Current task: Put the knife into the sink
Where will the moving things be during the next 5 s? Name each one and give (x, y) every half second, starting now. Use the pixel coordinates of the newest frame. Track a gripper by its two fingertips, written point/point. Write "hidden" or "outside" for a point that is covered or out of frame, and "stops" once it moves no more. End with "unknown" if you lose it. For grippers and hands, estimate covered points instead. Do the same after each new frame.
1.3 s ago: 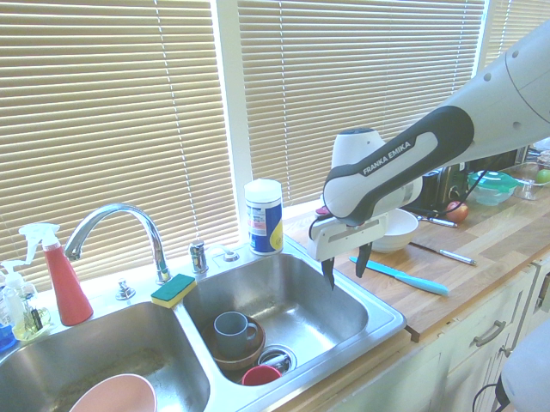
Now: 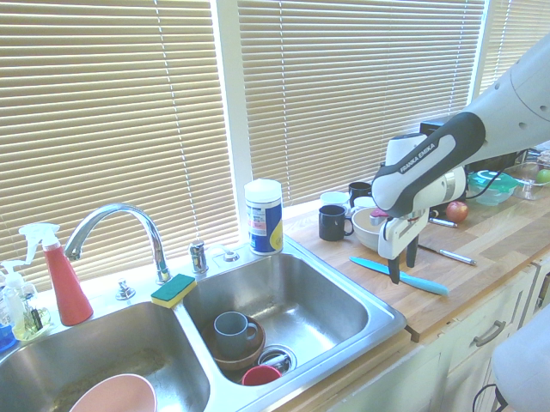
blue knife: (400, 276) (400, 276) (400, 276) (399, 276) (397, 276) (393, 275) (382, 253) (364, 240) (328, 260) (296, 298) (280, 322)
white robot gripper with black fingers: (396, 284)/(410, 267) (400, 288)/(416, 271) (401, 287)/(415, 272) (403, 286)/(412, 276) (403, 285)/(409, 277) (398, 283)/(405, 276) (386, 260)/(392, 252) (366, 246)/(373, 239) (329, 266)/(338, 259) (298, 306)/(306, 298) (284, 331)/(292, 322)

